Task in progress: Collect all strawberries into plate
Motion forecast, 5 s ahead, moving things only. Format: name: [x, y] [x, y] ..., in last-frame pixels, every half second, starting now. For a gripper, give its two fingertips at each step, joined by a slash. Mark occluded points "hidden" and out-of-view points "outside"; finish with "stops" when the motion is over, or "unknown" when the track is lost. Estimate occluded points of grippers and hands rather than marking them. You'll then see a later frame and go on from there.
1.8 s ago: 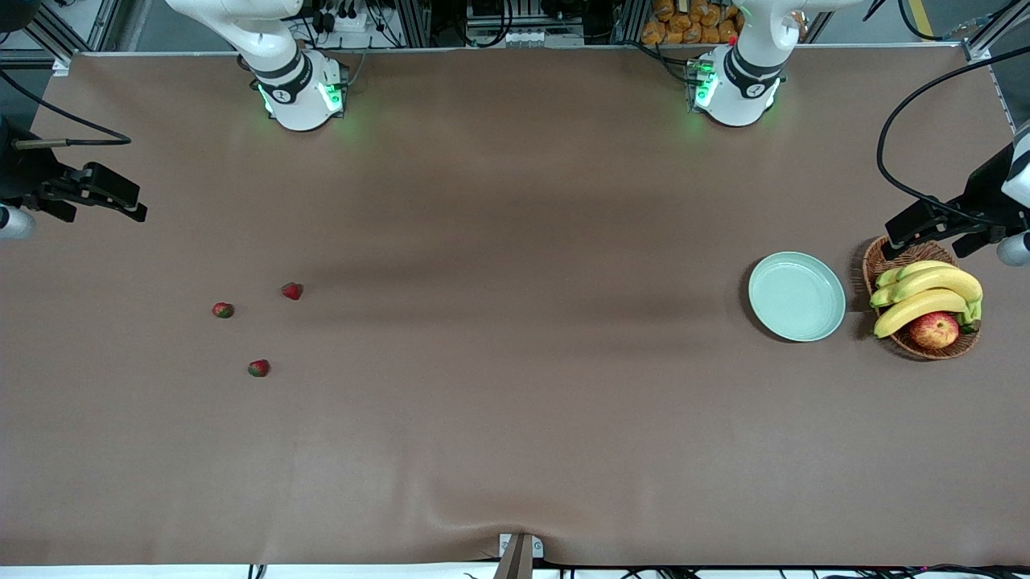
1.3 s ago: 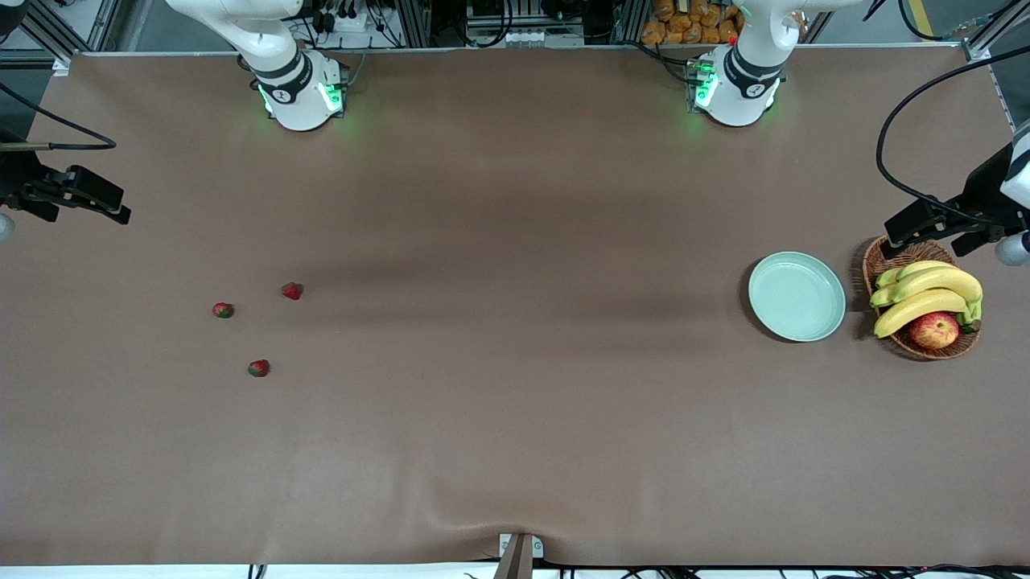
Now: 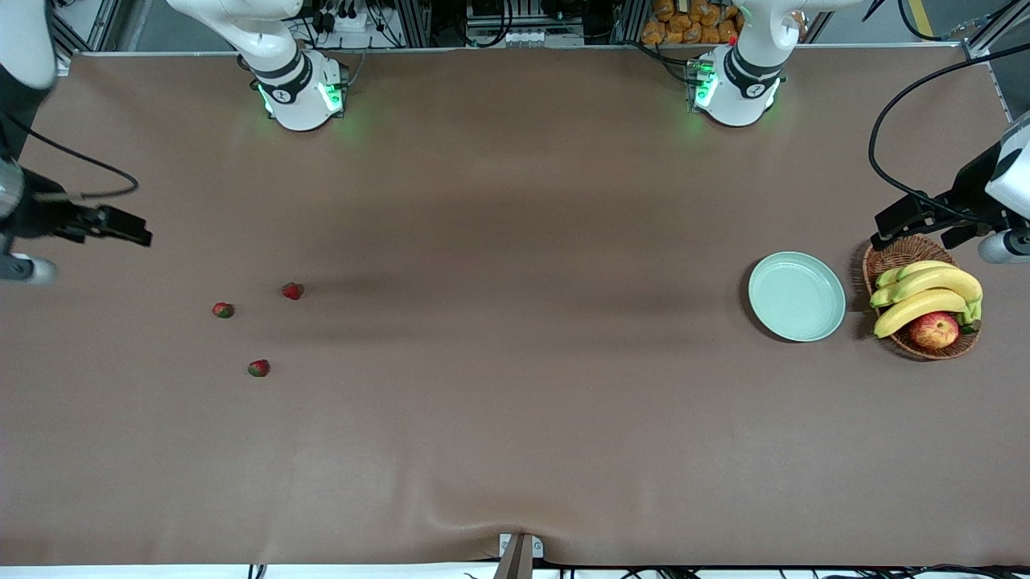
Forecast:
robot's right gripper: [88, 237]/[148, 240] [144, 273]/[195, 276] [188, 289]/[234, 291] [233, 301]/[276, 301] [255, 301]/[295, 300] [266, 295]/[305, 294] [275, 294]/[303, 293] [283, 295]/[296, 294] [297, 305]/[311, 303] [349, 317]/[364, 315] [439, 314]/[454, 314]

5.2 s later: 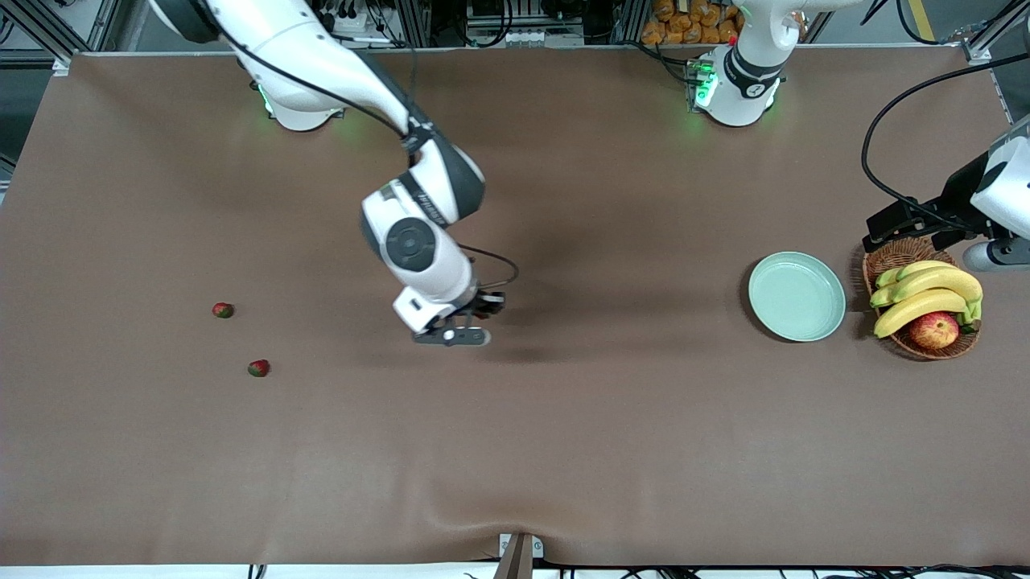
robot's left gripper: [868, 248]/[931, 245] [866, 248]/[928, 245] [860, 250]/[923, 247] [844, 255]/[906, 253] [822, 258]/[883, 259] [736, 279]/[792, 282] [653, 282]/[705, 286] [611, 292]/[659, 296] [572, 301]/[617, 304] [560, 299]/[601, 301] [570, 296]/[604, 297]
robot's right gripper: [473, 313]/[488, 313] [547, 291]/[561, 292] [575, 297]/[588, 298] [576, 297]/[591, 297] [513, 303]/[557, 310] [375, 347]/[420, 364] [297, 353]/[340, 372] [238, 356]/[282, 369] [233, 354]/[272, 368] [241, 356]/[276, 373] [242, 359]/[277, 374]

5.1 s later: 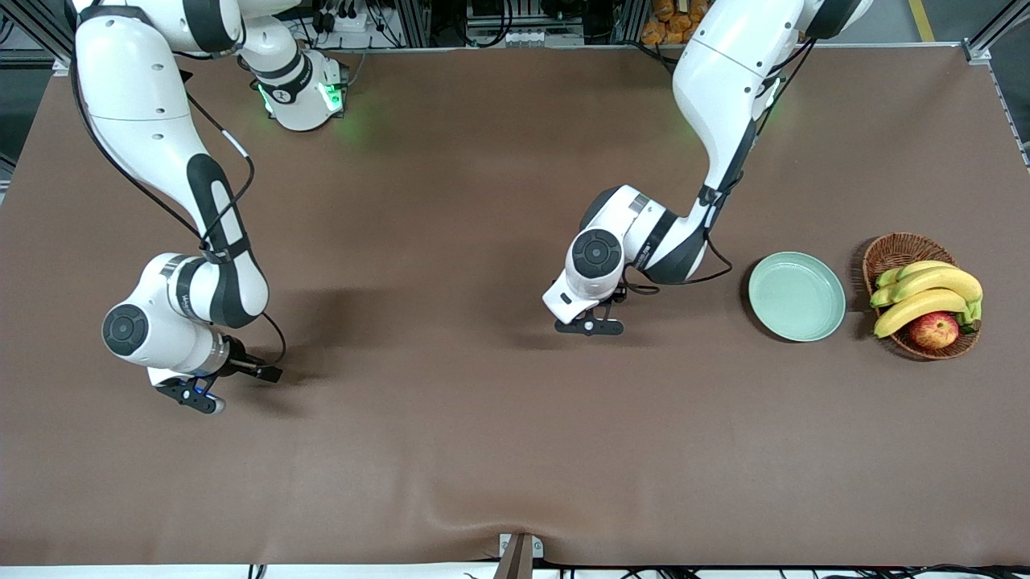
robot's left gripper: [571, 297]/[603, 298] [572, 298]/[600, 299] [575, 297]/[599, 298] [577, 298]/[595, 299] [582, 300]/[595, 301] [631, 304]/[645, 305] [715, 300]/[730, 301] [756, 289]/[769, 290] [788, 293]/[801, 295] [787, 301]/[803, 304] [782, 307]/[825, 315]
robot's right gripper: [241, 358]/[276, 374] [241, 355]/[276, 371] [242, 357]/[275, 372] [255, 365]/[267, 370] [259, 363]/[271, 369] [304, 352]/[315, 357] [395, 331]/[406, 336] [487, 297]/[500, 302] [547, 289]/[558, 296] [578, 300]/[588, 307] [588, 312]/[599, 318]

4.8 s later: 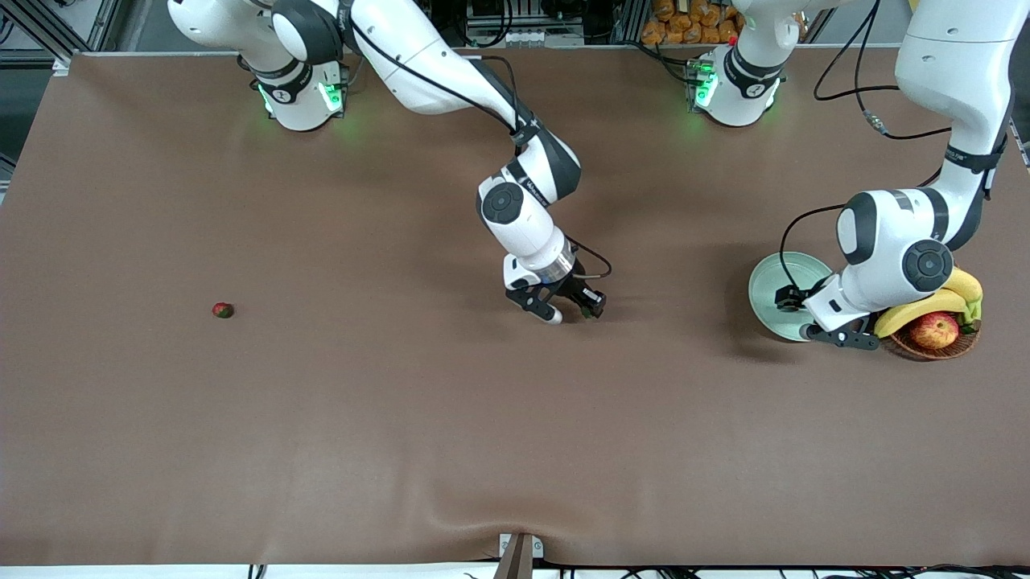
robot's left gripper: [782, 304]/[818, 310] [775, 318]/[820, 327] [748, 330]/[793, 339] [688, 336]/[734, 345] [623, 336]/[666, 343] [589, 327]/[630, 333] [594, 334]/[626, 339] [595, 336]/[621, 341] [603, 342]/[617, 344] [645, 348]/[659, 349] [706, 329]/[721, 330]
robot's right gripper: [588, 308]/[599, 314] [583, 317]/[595, 321] [569, 316]/[605, 324] [524, 337]/[564, 345] [396, 331]/[437, 341] [291, 319]/[331, 328] [204, 315]/[248, 326] [183, 319]/[227, 318] [179, 327]/[222, 312] [192, 322]/[233, 306] [196, 314]/[236, 299]

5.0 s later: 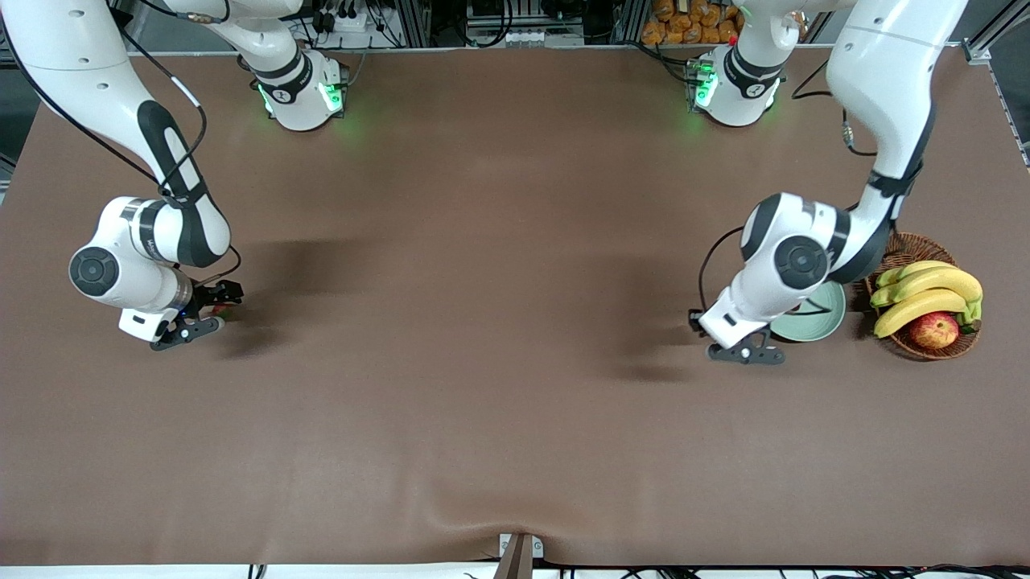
robot's left gripper: [704, 331]/[719, 332] [760, 303]/[775, 305] [764, 295]/[779, 297] [758, 294]/[799, 299] [764, 314]/[809, 320] [756, 334]/[802, 343] [740, 353]/[785, 362] [701, 351]/[745, 359] [664, 351]/[709, 359] [614, 344]/[658, 351] [557, 331]/[599, 340]
robot's right gripper: [196, 314]/[236, 299] [200, 313]/[238, 298] [219, 312]/[232, 307] [233, 324]/[247, 318] [327, 340]/[341, 335] [429, 342]/[443, 342] [498, 353]/[513, 353] [544, 344]/[558, 344] [536, 343]/[574, 344] [482, 355]/[526, 358] [392, 361]/[439, 362]

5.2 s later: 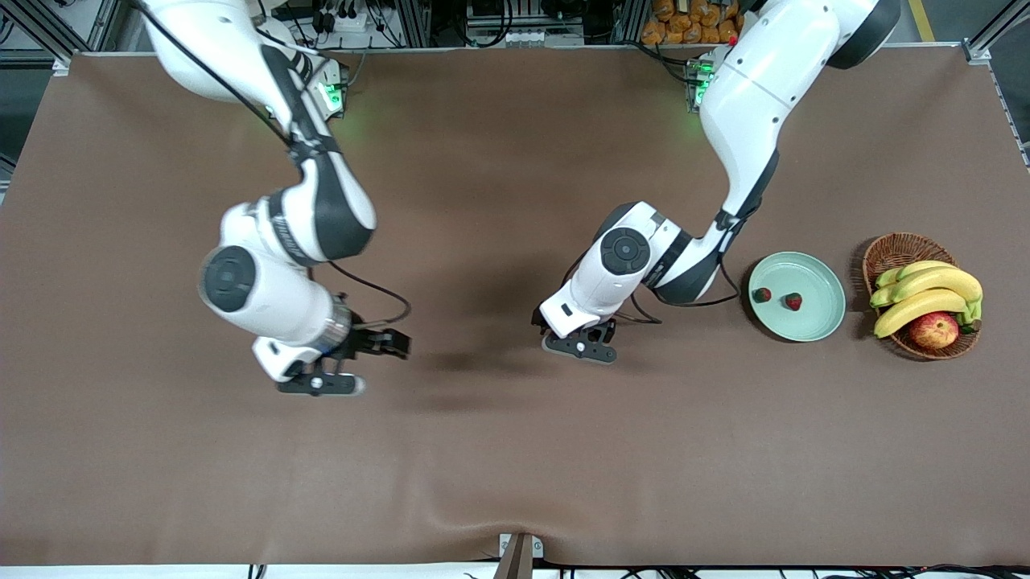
red strawberry: hidden hidden hidden hidden hidden [678, 343] hidden hidden hidden hidden [798, 283]
robot's left gripper: [544, 331]/[586, 340] [543, 335]/[578, 342] [544, 335]/[569, 341] [548, 336]/[569, 341] [563, 351]/[578, 354] [645, 351]/[661, 353] [709, 326]/[725, 327] [775, 300]/[791, 301] [768, 285]/[798, 289] [776, 296]/[821, 301] [808, 320]/[861, 327]
robot's right gripper: [356, 354]/[403, 354] [255, 329]/[305, 325] [155, 299]/[212, 287] [121, 250]/[183, 236] [97, 212]/[159, 203] [87, 201]/[150, 198] [56, 196]/[119, 197] stops

